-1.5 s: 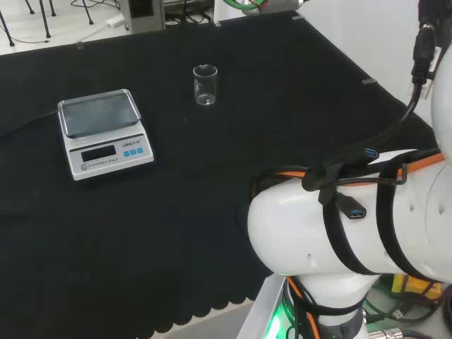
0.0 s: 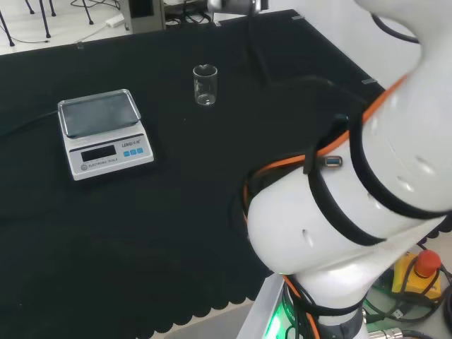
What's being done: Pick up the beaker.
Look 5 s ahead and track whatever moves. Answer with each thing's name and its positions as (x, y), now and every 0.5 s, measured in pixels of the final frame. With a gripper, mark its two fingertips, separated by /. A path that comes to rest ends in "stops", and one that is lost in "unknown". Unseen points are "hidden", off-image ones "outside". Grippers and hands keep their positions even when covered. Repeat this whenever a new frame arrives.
robot gripper: outside outside (176, 15)/(238, 11) (189, 46)/(243, 38) (190, 57)/(244, 49) (188, 66)/(241, 58) (185, 76)/(236, 67) (183, 82)/(232, 73) (186, 88)/(229, 79) (194, 96)/(228, 86) (198, 96)/(227, 87)

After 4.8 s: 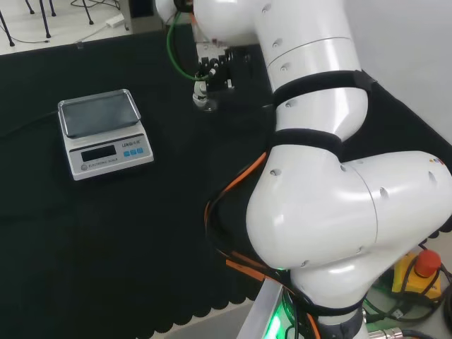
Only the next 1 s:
clear glass beaker: (208, 91) (209, 80) (209, 69)
robot gripper: (198, 101)/(227, 90) (196, 88)/(226, 81) (194, 75)/(224, 71)

